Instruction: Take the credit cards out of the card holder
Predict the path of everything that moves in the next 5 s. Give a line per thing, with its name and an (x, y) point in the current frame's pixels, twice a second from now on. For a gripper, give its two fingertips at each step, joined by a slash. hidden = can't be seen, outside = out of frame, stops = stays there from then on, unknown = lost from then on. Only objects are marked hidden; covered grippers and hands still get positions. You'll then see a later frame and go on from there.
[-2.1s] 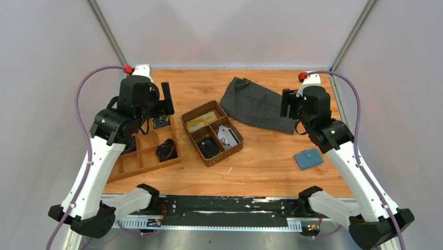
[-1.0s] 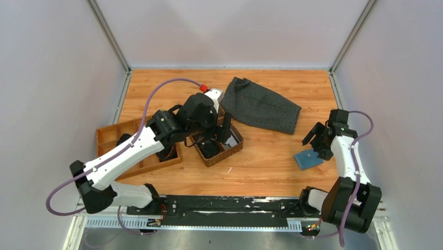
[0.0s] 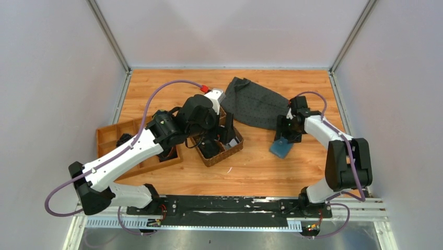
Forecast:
blue card holder: (282, 146) (276, 149) (276, 151) (276, 151) (276, 151) (276, 151) (275, 152) (275, 151) (275, 149) (273, 150) (271, 151)
robot's left gripper: (216, 128)/(235, 134) (239, 134)/(257, 144) (271, 139)/(284, 149) (274, 141)/(284, 149) (272, 142)/(279, 148) (274, 144)/(277, 147) (275, 144)/(275, 144) (268, 138)/(268, 138) (275, 139)/(275, 139) (266, 143)/(266, 143) (259, 144)/(259, 144)
robot's right gripper: (275, 140)/(287, 142) (287, 138)/(294, 141) (292, 153)/(298, 159) (288, 153)/(294, 159) (288, 152)/(293, 159) (288, 152)/(293, 159) (288, 152)/(292, 159) (285, 149)/(289, 154) (281, 144)/(288, 149) (283, 147)/(288, 150) (280, 148)/(282, 151)

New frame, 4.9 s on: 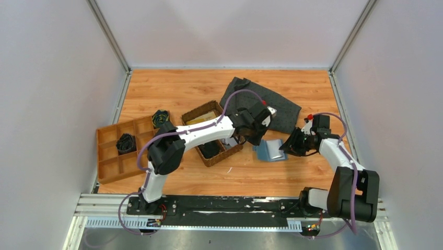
robot's left gripper: (259, 144)/(259, 144) (261, 145)/(261, 145) (252, 131)/(261, 135) (255, 123)/(264, 125) (269, 135)/(275, 136) (281, 144)/(288, 145) (270, 148)/(275, 148) (267, 149)/(272, 149) (267, 149)/(271, 149) (266, 148)/(267, 148) (265, 147)/(265, 147)
robot's right gripper: (280, 149)/(283, 151) (277, 149)/(280, 151) (266, 147)/(268, 148) (258, 147)/(261, 149) (270, 144)/(272, 145) (290, 145)/(292, 147) (282, 148)/(283, 149) (281, 148)/(282, 149) (277, 148)/(278, 148) stops

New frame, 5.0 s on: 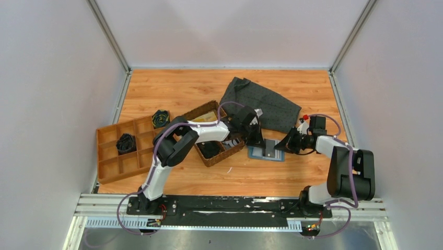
black credit card: (269, 148) (266, 147) (263, 141) (258, 133) (221, 131) (206, 146) (206, 147) (206, 147) (206, 147) (200, 142) (200, 142)
robot's left gripper: (265, 147)/(265, 147) (263, 146)/(263, 146) (262, 139)/(262, 139) (258, 128)/(258, 128) (214, 132)/(214, 132) (203, 141)/(203, 141) (196, 142)/(203, 139) (205, 130)/(211, 128) (201, 132)/(207, 131) (196, 121)/(202, 120) (218, 112)/(226, 112)
robot's right gripper: (275, 147)/(276, 148) (275, 148)/(276, 148) (283, 144)/(284, 145) (286, 139)/(287, 140) (285, 140)/(286, 141) (285, 141)/(286, 142) (285, 141)/(286, 142) (282, 142)/(283, 142) (281, 141)/(282, 142) (281, 143)/(282, 144) (278, 145)/(279, 146)

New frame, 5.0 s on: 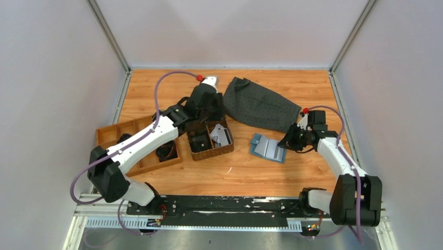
robot's left gripper: (217, 112)/(224, 112) (263, 141)/(269, 142) (266, 147)/(272, 147) (261, 148)/(267, 149) (257, 138)/(263, 138) (251, 134)/(257, 134) (251, 132)/(258, 133) (263, 139)/(268, 139) (256, 145)/(261, 145) (253, 147)/(258, 147) (266, 141)/(271, 142)
robot's right gripper: (278, 145)/(279, 146) (278, 151)/(280, 152) (277, 151)/(279, 152) (274, 148)/(276, 149) (270, 144)/(272, 145) (260, 146)/(262, 147) (259, 143)/(262, 144) (262, 143)/(264, 143) (268, 150)/(269, 150) (271, 151)/(273, 152) (271, 150)/(274, 152)

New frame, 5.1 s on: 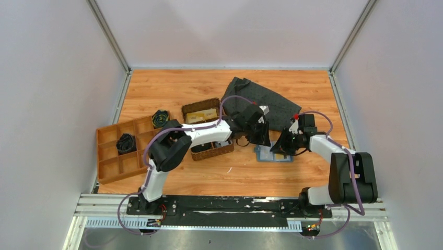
robot's left gripper: (265, 144)/(270, 145) (262, 150)/(267, 150) (262, 149)/(266, 150) (262, 150)/(267, 150) (262, 150)/(267, 150) (262, 149)/(266, 149) (256, 149)/(260, 149) (266, 147)/(272, 147) (269, 150)/(276, 150) stops
robot's right gripper: (271, 150)/(274, 151) (271, 150)/(273, 152) (270, 149)/(272, 150) (270, 149)/(271, 150) (272, 150)/(272, 150) (272, 146)/(272, 146) (278, 142)/(278, 142) (283, 147)/(285, 148) stops

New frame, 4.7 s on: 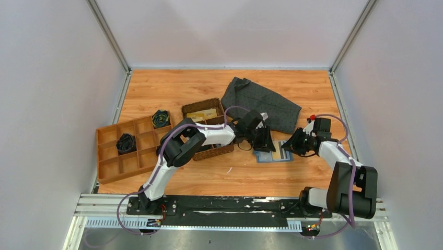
robot's left gripper: (270, 151)/(275, 151) (270, 152)/(273, 152) (271, 152)/(271, 152) (269, 152)/(269, 152) (267, 149)/(270, 149) (261, 154)/(269, 153) (268, 152)/(274, 151) (266, 155)/(271, 155) (266, 156)/(268, 156) (266, 156)/(266, 156) (263, 156)/(263, 156)

